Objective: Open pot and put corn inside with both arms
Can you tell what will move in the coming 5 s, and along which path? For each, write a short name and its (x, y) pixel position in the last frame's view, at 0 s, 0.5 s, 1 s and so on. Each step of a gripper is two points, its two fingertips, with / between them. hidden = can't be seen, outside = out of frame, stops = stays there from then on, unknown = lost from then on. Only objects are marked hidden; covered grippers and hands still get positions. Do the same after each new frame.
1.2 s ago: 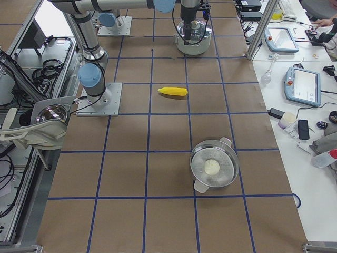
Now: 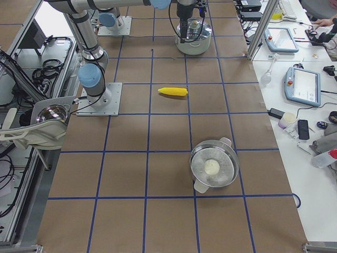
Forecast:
yellow corn cob: (173, 92) (173, 92) (173, 92) (173, 92) (173, 92) (173, 92) (173, 92) (173, 92) (173, 92) (180, 81) (192, 63)
left gripper: (182, 43)/(182, 40) (182, 43)/(182, 40) (183, 45)/(183, 42) (184, 46)/(184, 43) (183, 59)/(183, 55) (180, 77)/(180, 73) (177, 90)/(178, 86) (176, 92)/(176, 88) (174, 94)/(174, 90) (180, 85)/(180, 81) (193, 66)/(192, 62)

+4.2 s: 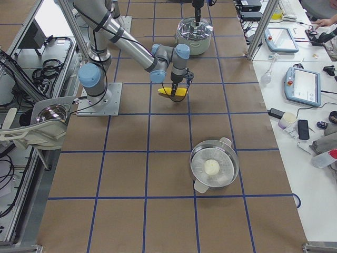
yellow corn cob: (173, 92) (185, 73) (197, 54) (199, 33) (197, 31) (195, 35) stops
glass pot lid: (195, 27) hidden hidden hidden hidden (186, 18) stops
left gripper: (173, 95)/(174, 91) (186, 76)/(186, 72) (198, 58)/(198, 53) (200, 36)/(200, 32) (200, 30)/(199, 26) (199, 29)/(199, 25) (199, 32)/(198, 28) (198, 38)/(198, 34) (198, 44)/(198, 41) (193, 46)/(193, 42) (190, 46)/(190, 43)

